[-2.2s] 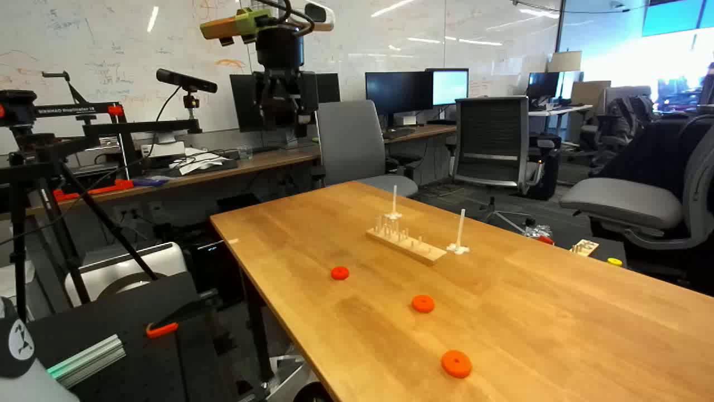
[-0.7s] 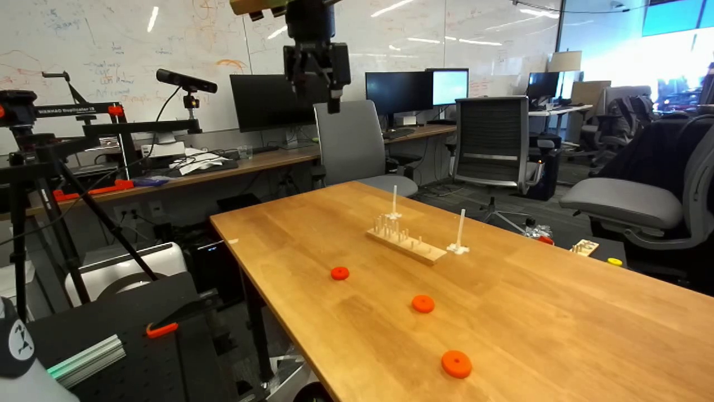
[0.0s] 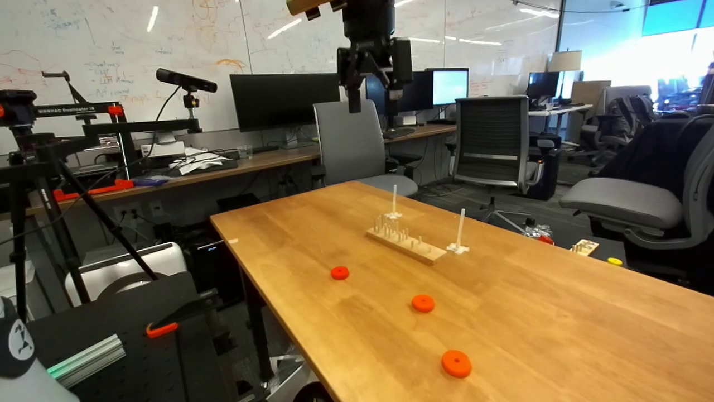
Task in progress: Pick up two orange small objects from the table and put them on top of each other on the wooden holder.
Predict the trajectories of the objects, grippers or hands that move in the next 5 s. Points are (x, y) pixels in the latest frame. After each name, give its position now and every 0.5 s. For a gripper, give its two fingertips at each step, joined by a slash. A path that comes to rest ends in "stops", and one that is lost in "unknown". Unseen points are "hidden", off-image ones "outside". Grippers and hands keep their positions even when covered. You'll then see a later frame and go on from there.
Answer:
gripper: (391, 116)/(357, 113) (383, 129)/(344, 127) (371, 141)/(325, 142) (365, 142)/(318, 143) (369, 140)/(314, 146) (369, 142)/(315, 147) (403, 151)/(347, 150) (441, 172)/(382, 167) (436, 180)/(381, 174) (449, 213)/(399, 203) (460, 250)/(411, 237)

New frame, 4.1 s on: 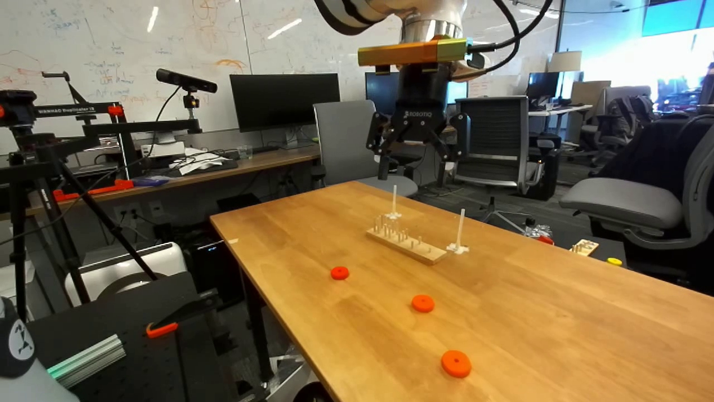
small orange disc: (423, 304) (423, 304) (423, 304) (423, 304) (423, 304) (423, 304) (423, 304) (422, 298) (420, 286) (419, 274) (408, 251)
gripper: (438, 187)/(384, 180) (453, 224)/(403, 212) (461, 250)/(412, 236) (456, 267)/(408, 253) (451, 288)/(405, 272) (450, 300)/(404, 282) (451, 311)/(406, 292) (444, 313)/(413, 300) (437, 311)/(416, 302) (430, 285)/(410, 277) (415, 255)/(398, 249)

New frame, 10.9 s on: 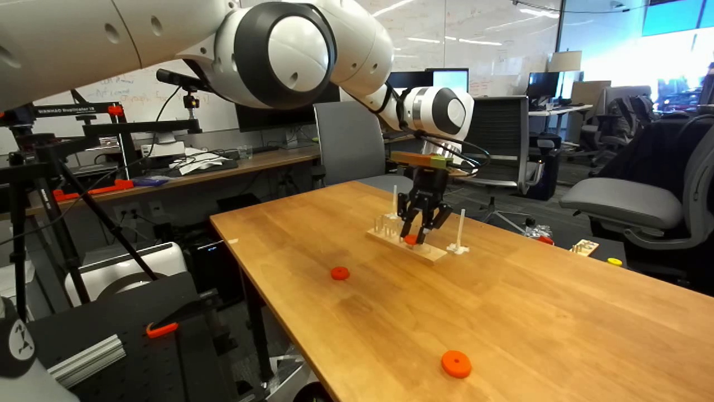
gripper: (418, 243)/(404, 238) (420, 247)/(407, 242) (428, 246)/(401, 235) (459, 234)/(426, 224) (521, 284)/(477, 266) (538, 314)/(488, 293) (549, 325)/(492, 304) (545, 371)/(477, 342) (497, 389)/(425, 362) (459, 355)/(393, 334) (455, 329)/(394, 310)

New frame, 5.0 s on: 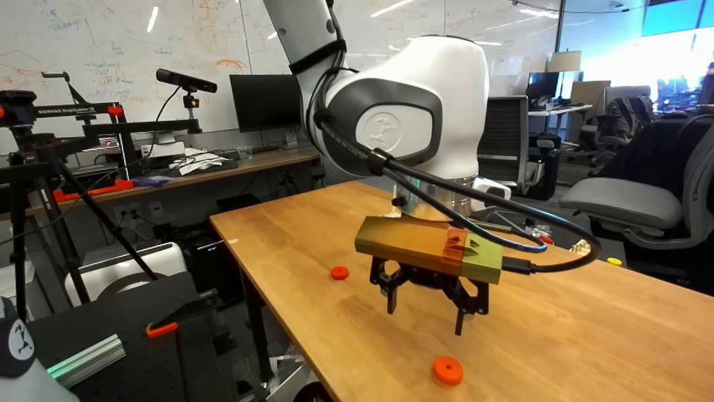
small orange disc: (448, 371) (448, 371) (448, 371) (448, 371) (448, 371) (448, 371) (448, 370) (446, 368) (430, 337) (414, 306) (407, 271)
gripper: (455, 329)/(394, 310) (469, 334)/(410, 310) (474, 354)/(416, 325) (469, 374)/(412, 338) (477, 373)/(419, 337) (481, 376)/(424, 338) (477, 379)/(421, 341) (462, 376)/(436, 356) (448, 369)/(425, 351) (427, 313)/(407, 301) (415, 265)/(398, 257)

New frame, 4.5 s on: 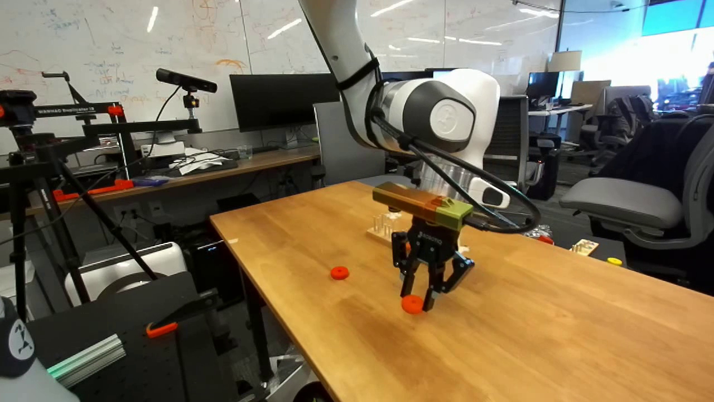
small orange disc: (413, 304) (407, 269) (400, 233) (402, 228) (406, 230) (410, 234) (411, 239) stops
gripper: (425, 309)/(406, 297) (415, 262)/(398, 255) (411, 236)/(396, 230) (411, 229)/(397, 224) (414, 229)/(401, 224) (419, 236)/(406, 230) (419, 242)/(407, 236) stops

